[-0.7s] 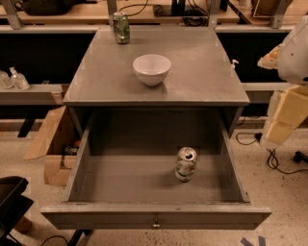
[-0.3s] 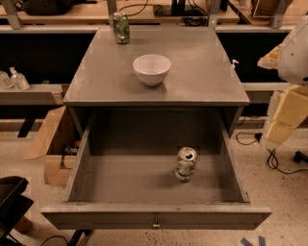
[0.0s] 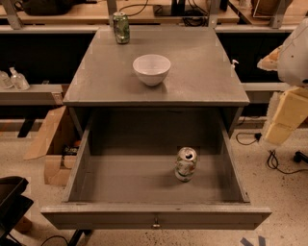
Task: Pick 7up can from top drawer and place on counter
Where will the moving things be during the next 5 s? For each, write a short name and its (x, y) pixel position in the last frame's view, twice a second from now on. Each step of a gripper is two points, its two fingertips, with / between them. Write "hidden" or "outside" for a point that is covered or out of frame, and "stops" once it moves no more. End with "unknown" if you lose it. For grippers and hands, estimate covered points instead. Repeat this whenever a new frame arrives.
white and green 7up can: (186, 164) (186, 164) (186, 164) (186, 164) (186, 164) (186, 164) (186, 164) (186, 164) (185, 165) (186, 163) (191, 154)
robot gripper with yellow fingers: (257, 66)/(265, 147) (243, 96)/(248, 170) (232, 108)/(232, 177) (221, 111)/(216, 176) (211, 113)/(201, 176) (199, 120)/(191, 179) (187, 127)/(180, 183) (189, 127)/(183, 180) (184, 138)/(180, 177) (179, 146)/(177, 171) (181, 138)/(180, 160)

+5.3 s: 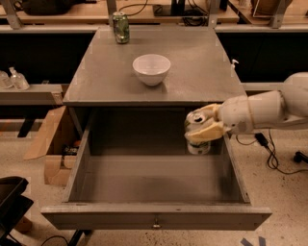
white and green 7up can: (198, 133) (209, 94) (215, 58) (211, 46) (211, 38) (208, 32) (204, 30) (199, 27) (196, 32) (195, 38) (194, 45)
robot gripper with yellow fingers: (188, 117)/(186, 136) (198, 76)/(196, 93) (205, 41)/(202, 53) (200, 31)/(196, 39) (201, 24)/(197, 30) (200, 19)/(196, 24) (198, 17)/(192, 22) (196, 15)/(188, 20) (194, 21)/(184, 26) (194, 27)/(183, 32) (193, 33)/(182, 38)

